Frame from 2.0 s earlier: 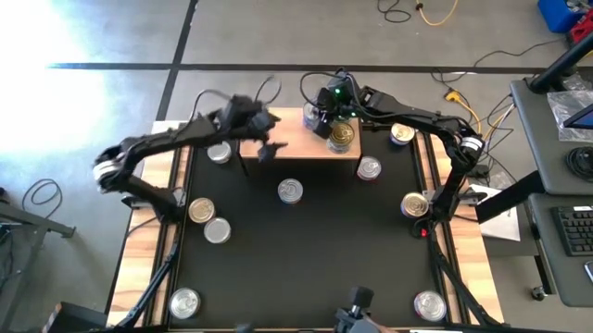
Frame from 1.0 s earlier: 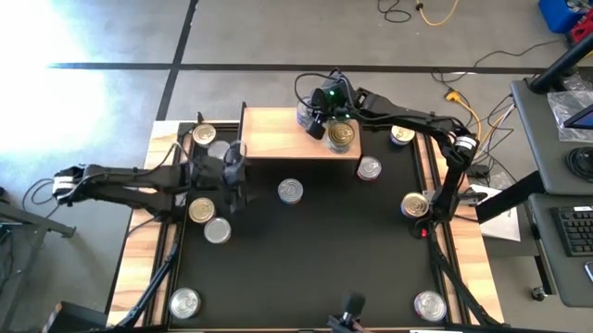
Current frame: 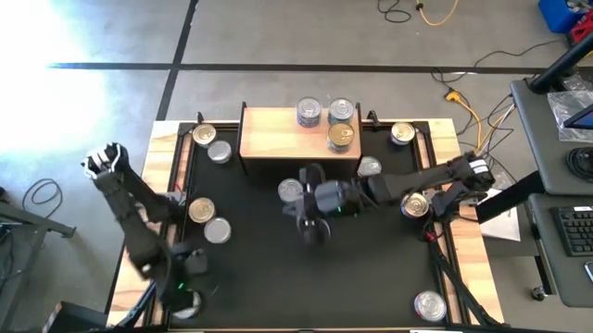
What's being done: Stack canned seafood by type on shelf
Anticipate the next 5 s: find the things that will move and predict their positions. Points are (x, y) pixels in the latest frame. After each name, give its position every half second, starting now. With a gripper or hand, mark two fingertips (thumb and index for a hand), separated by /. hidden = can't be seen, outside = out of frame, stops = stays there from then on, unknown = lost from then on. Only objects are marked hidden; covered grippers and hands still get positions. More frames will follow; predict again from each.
silver pull-tab can: (185, 303) (193, 301) (219, 289) (236, 278) (236, 278) (259, 254) (276, 234) (277, 233) (274, 236) (273, 237) (279, 240)
left gripper: (198, 305)/(187, 292) (192, 313)/(192, 288) (215, 301)/(216, 276) (222, 289)/(219, 272) (220, 285)/(216, 275) (244, 267)/(240, 257) (259, 252)/(255, 242) (255, 247)/(251, 237) (264, 244)/(260, 233) (260, 247)/(257, 237) (264, 249)/(261, 239)
right gripper: (283, 213)/(283, 207) (294, 245)/(294, 241) (306, 261)/(307, 257) (312, 258)/(312, 255) (311, 260)/(311, 257) (310, 257)/(310, 253) (308, 245)/(308, 241) (303, 227)/(303, 223) (289, 241)/(289, 228) (284, 245)/(283, 227) (289, 251)/(288, 229)

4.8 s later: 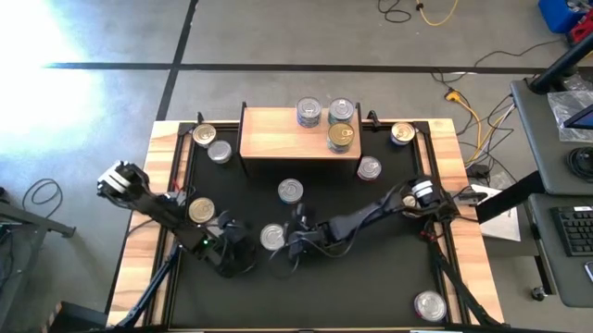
silver pull-tab can: (272, 237) (289, 246) (289, 246) (292, 249) (291, 249) (289, 249) (291, 250) (292, 250) (292, 246) (292, 226) (296, 188)
left gripper: (256, 250)/(253, 240) (276, 248)/(273, 238) (271, 265)/(265, 240) (283, 267)/(281, 242) (279, 260)/(281, 236) (284, 260)/(287, 235) (287, 263)/(293, 237) (288, 264)/(294, 237) (287, 260)/(293, 233) (289, 240)/(294, 213) (294, 202)/(298, 175)
right gripper: (283, 246)/(282, 226) (297, 259)/(296, 234) (299, 258)/(298, 234) (296, 262)/(296, 235) (296, 262)/(295, 235) (292, 262)/(291, 236) (292, 264)/(290, 237) (292, 263)/(290, 237) (294, 259)/(292, 233) (296, 238)/(295, 213) (298, 201)/(298, 175)

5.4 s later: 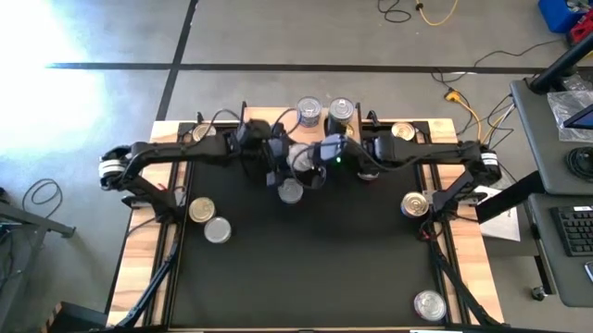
silver pull-tab can: (300, 158) (303, 151) (307, 144) (308, 139) stops
left gripper: (298, 172)/(300, 145) (302, 166)/(305, 140) (305, 159)/(309, 134) (305, 155)/(311, 130) (302, 154)/(309, 128) (290, 155)/(297, 131) (273, 158)/(278, 136) (265, 190)/(269, 169) (261, 215)/(265, 194) (267, 218)/(269, 196) (278, 218)/(277, 196)
right gripper: (300, 172)/(300, 145) (302, 165)/(303, 138) (303, 157)/(305, 131) (303, 152)/(306, 126) (300, 150)/(304, 125) (298, 149)/(303, 124) (297, 147)/(302, 123) (298, 147)/(303, 123) (299, 150)/(303, 126) (308, 179)/(310, 157) (314, 207)/(315, 189)

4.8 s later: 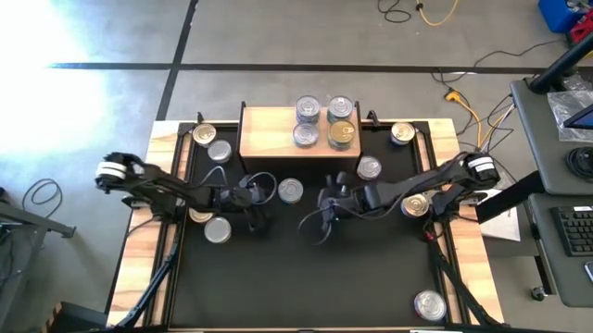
silver can with teal label: (290, 191) (290, 191) (290, 191) (288, 193) (289, 197) (290, 200) (287, 202) (281, 204) (286, 202) (296, 171) (303, 142)
left gripper: (274, 219)/(275, 197) (283, 216)/(279, 194) (285, 211)/(280, 190) (286, 208)/(281, 186) (287, 212)/(284, 187) (287, 215)/(285, 189) (287, 216)/(284, 189) (283, 218)/(280, 191) (284, 216)/(286, 189) (292, 185)/(298, 158) (298, 156)/(306, 130)
right gripper: (316, 208)/(317, 190) (310, 205)/(312, 189) (302, 203)/(308, 187) (299, 211)/(305, 194) (299, 211)/(306, 193) (298, 208)/(304, 189) (294, 210)/(299, 190) (298, 214)/(304, 197) (309, 202)/(308, 197) (313, 185)/(313, 179) (309, 159)/(309, 151)

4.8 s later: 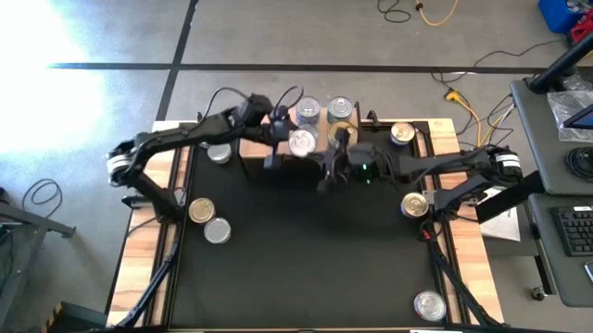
left gripper: (297, 158)/(305, 131) (300, 153)/(307, 128) (302, 147)/(309, 125) (303, 144)/(310, 123) (304, 145)/(310, 123) (297, 146)/(303, 123) (288, 145)/(293, 122) (291, 153)/(294, 132) (299, 140)/(296, 119) (289, 135)/(284, 112) (291, 128)/(289, 110)
right gripper: (310, 162)/(310, 155) (306, 154)/(307, 143) (301, 146)/(304, 131) (299, 141)/(302, 124) (299, 141)/(303, 124) (300, 140)/(304, 124) (300, 140)/(304, 124) (304, 141)/(308, 125) (304, 142)/(308, 125) (302, 141)/(307, 125) (309, 137)/(312, 123)
human hand on the left: outside outside outside (255, 329)/(273, 314) (254, 330)/(271, 313) outside outside outside (246, 331)/(258, 314) (235, 331)/(237, 325) (238, 324)/(243, 308)

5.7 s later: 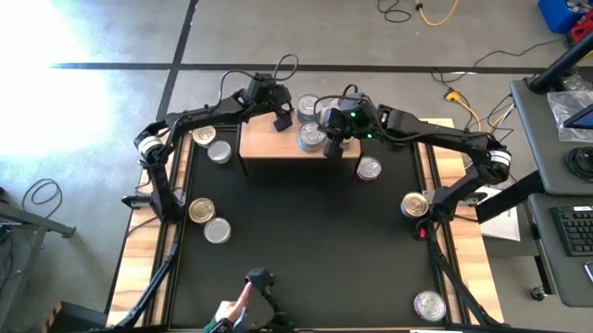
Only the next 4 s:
silver can with red label: (369, 169) (369, 169) (369, 169) (369, 169) (369, 169) (369, 169) (366, 174) (360, 187) (333, 224)
left gripper: (294, 117)/(296, 108) (296, 109)/(293, 103) (284, 144)/(283, 122) (268, 199)/(273, 174) (251, 257)/(263, 231) (253, 267)/(271, 246) (255, 265)/(272, 243) (254, 258)/(265, 232) (267, 259)/(280, 233)
right gripper: (318, 131)/(321, 121) (324, 132)/(326, 123) (326, 160)/(327, 155) (343, 191)/(344, 181) (363, 220)/(366, 204) (363, 184)/(373, 167) (358, 182)/(373, 165) (353, 196)/(366, 176) (331, 237)/(336, 211)

